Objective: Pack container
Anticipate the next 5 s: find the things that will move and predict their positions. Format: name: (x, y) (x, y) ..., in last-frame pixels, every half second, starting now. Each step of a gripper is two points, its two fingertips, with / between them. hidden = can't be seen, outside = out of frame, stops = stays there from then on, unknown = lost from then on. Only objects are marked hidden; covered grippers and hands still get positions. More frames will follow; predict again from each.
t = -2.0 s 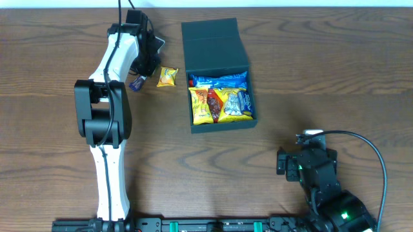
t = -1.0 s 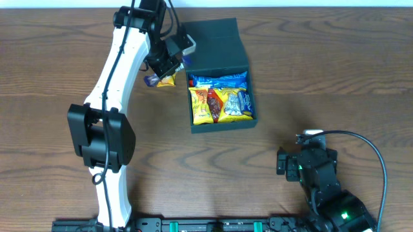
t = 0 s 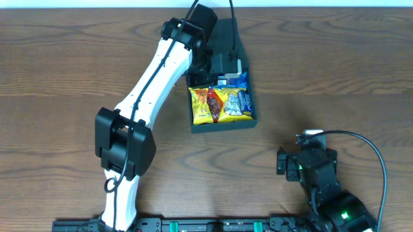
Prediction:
purple and white snack bar: (212, 81) (222, 79) (225, 83) (227, 87) (227, 88) (227, 88) (225, 85) stops
robot's left gripper: (213, 81)/(213, 82) (225, 79)/(225, 80) (231, 85)/(231, 86) (230, 91)/(230, 91) (228, 80)/(230, 95) (226, 72)/(230, 91) (219, 81)/(221, 88) (217, 84)/(218, 90) (221, 83)/(224, 95) (221, 69)/(225, 83) (195, 49)/(209, 67)

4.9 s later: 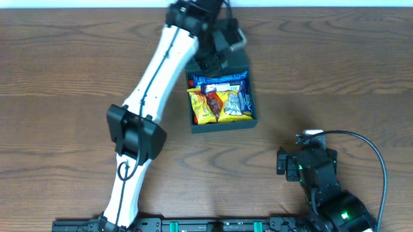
small yellow snack packet: hidden (167, 77) (167, 77) (167, 77) (167, 77) (167, 77) (166, 77) (166, 76) (165, 71) (178, 74) (195, 89)
robot's left gripper: (208, 55)/(218, 72) (149, 51)/(175, 60) (135, 50)/(164, 53) (140, 66)/(167, 68) (149, 74)/(176, 77) (152, 79)/(173, 81) (157, 79)/(168, 80) (158, 79)/(167, 80) (156, 74)/(165, 74) (165, 75)/(175, 75) (190, 95)/(200, 96)

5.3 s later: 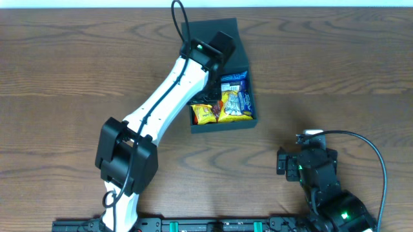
small yellow snack packet: (205, 99) hidden hidden hidden hidden hidden hidden hidden (218, 106) stops
robot's left gripper: (195, 101)/(205, 101) (208, 105)/(219, 103) (213, 105)/(223, 103) (213, 110)/(223, 107) (209, 112)/(228, 107) (210, 108)/(232, 103) (202, 95)/(233, 96) (170, 92)/(208, 102) (119, 112)/(162, 126) (134, 130)/(170, 153) (147, 124)/(178, 143)

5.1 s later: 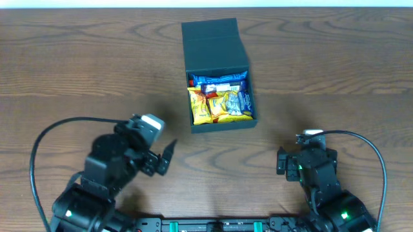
robot's left gripper: (142, 121)/(174, 138) (120, 122)/(146, 127) (130, 143)/(154, 144) (122, 147)/(149, 148) stops
robot's right gripper: (282, 148)/(317, 148) (282, 148)/(317, 148) (269, 132)/(303, 129) (257, 99)/(292, 98) (254, 76)/(282, 81) (253, 48)/(272, 63) (259, 18)/(272, 35) (264, 41)/(264, 41) (263, 47)/(263, 47) (254, 51)/(254, 51) (246, 51)/(246, 51)

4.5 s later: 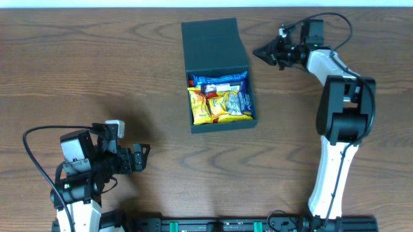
purple and white snack bar: (223, 88) (223, 88) (223, 87) (222, 87) (221, 86) (219, 85) (217, 86) (215, 88) (214, 89) (214, 89) hidden
dark green box with hinged lid: (218, 77) (218, 77) (217, 76) (217, 76) (215, 75) (212, 74) (208, 73) (204, 71) (203, 70) (214, 88) (214, 93)
robot's right gripper: (254, 51)/(254, 51) (246, 51)/(246, 51) (236, 51)/(236, 51) (237, 49)/(237, 49) (230, 47)/(230, 47) (229, 39)/(229, 39) (227, 39)/(227, 39) (223, 39)/(223, 39) (223, 40)/(223, 40) (224, 44)/(224, 44) (224, 45)/(224, 45)

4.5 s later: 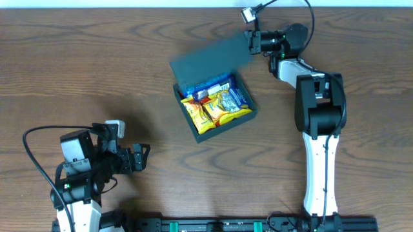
dark green box with hinged lid: (214, 88) (214, 93) (215, 98) (216, 102) stops
robot's right gripper: (224, 44)/(224, 44) (224, 45)/(224, 45) (219, 40)/(219, 40) (233, 18)/(227, 18) outside/(225, 7) (208, 5)/(227, 19) (184, 69)/(199, 60) (172, 99)/(172, 99) (170, 100)/(170, 100) (171, 92)/(171, 92) (172, 94)/(172, 94)

